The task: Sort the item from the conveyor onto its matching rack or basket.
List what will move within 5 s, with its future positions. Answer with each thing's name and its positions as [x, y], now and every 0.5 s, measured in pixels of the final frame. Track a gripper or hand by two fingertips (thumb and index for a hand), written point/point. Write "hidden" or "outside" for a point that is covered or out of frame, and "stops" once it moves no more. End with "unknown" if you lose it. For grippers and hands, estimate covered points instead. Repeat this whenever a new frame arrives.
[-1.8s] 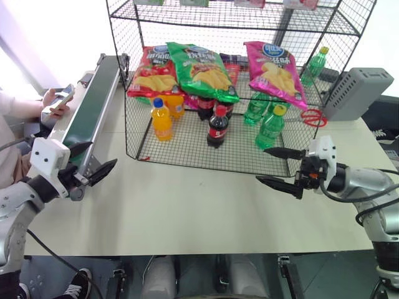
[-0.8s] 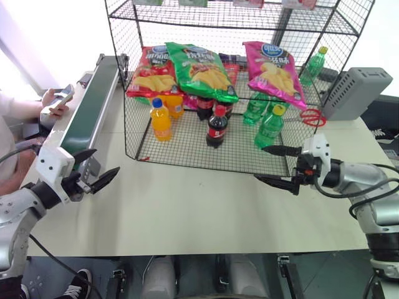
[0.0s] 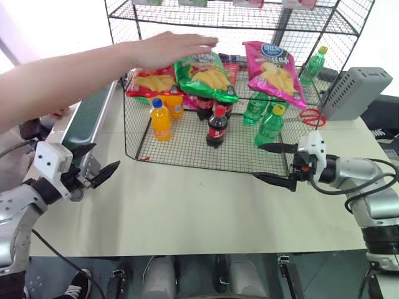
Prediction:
pink chip bag: [274, 73] [276, 75] [174, 79] [68, 61] [80, 42] [102, 62] [100, 70] [93, 85] [85, 105] [76, 127] [64, 154]
left gripper: [97, 143]/[120, 161] [100, 146]/[124, 163] [102, 146]/[125, 162] [102, 145]/[125, 162] [104, 146]/[126, 164] [107, 151]/[127, 169] [105, 152]/[126, 170] [97, 150]/[118, 170] [68, 159]/[90, 182] [33, 170]/[54, 198] [23, 170]/[45, 197]
right gripper: [257, 146]/[251, 173] [257, 147]/[251, 174] [257, 148]/[251, 174] [257, 149]/[250, 175] [256, 149]/[249, 176] [253, 148]/[247, 176] [252, 149]/[246, 177] [240, 146]/[233, 173] [223, 147]/[217, 175] [211, 152]/[206, 182] [206, 160]/[205, 191]
hand on the right: [195, 54]/[218, 40] [245, 54]/[262, 40] [154, 42]/[171, 29] [53, 26]/[67, 12] [78, 35]/[79, 26] [116, 59]/[118, 53] [110, 62]/[111, 55] [59, 117]/[61, 119] [31, 152]/[32, 162] [35, 150]/[31, 165] [34, 151]/[30, 166]

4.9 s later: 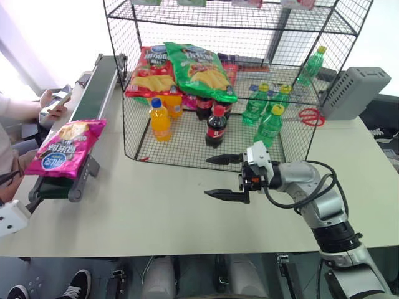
pink chip bag: [66, 148] [55, 178] [67, 162] [114, 152] [160, 149] [176, 144] [218, 116] [291, 58] [280, 74] [257, 61] [254, 74]
left gripper: [20, 171]/[44, 198] [37, 169]/[49, 192] [61, 164]/[61, 169] [104, 147]/[100, 151] [141, 138]/[136, 143] [150, 133]/[147, 138] [155, 139]/[155, 148] [160, 135]/[169, 153] [172, 132]/[182, 151] [173, 133]/[185, 152] [172, 136]/[185, 155]
right gripper: [205, 160]/[204, 192] [209, 158]/[208, 189] [215, 152]/[212, 183] [218, 151]/[221, 180] [217, 155]/[220, 186] [214, 158]/[209, 184] [234, 140]/[228, 151] [285, 90]/[279, 98] [289, 80]/[284, 86] [284, 65]/[275, 78] [295, 57]/[269, 93]
hand on the left: [51, 90]/[70, 98] [49, 90]/[69, 99] [48, 91]/[68, 100] [45, 93]/[65, 102] [48, 93]/[66, 101] [48, 92]/[67, 101] [52, 91]/[68, 100] [59, 90]/[71, 98] [58, 90]/[70, 99] stops
hand on the right: [34, 151]/[30, 166] [34, 151]/[29, 166] [34, 151]/[30, 166] outside outside [32, 153]/[32, 163] [31, 156]/[29, 168] [30, 160]/[28, 171] [29, 161]/[27, 172] stops

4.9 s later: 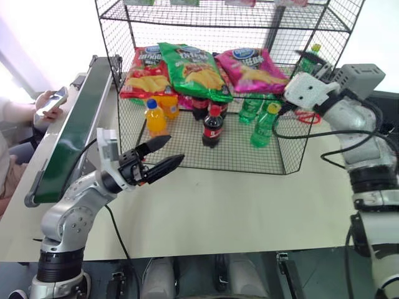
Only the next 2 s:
pink chip bag: [252, 72] [255, 78] [255, 72] [258, 63] [258, 60]
right gripper: [295, 50]/[269, 89] [288, 67]/[265, 102] [276, 69]/[260, 99] [266, 82]/[262, 94] [261, 87]/[262, 92]

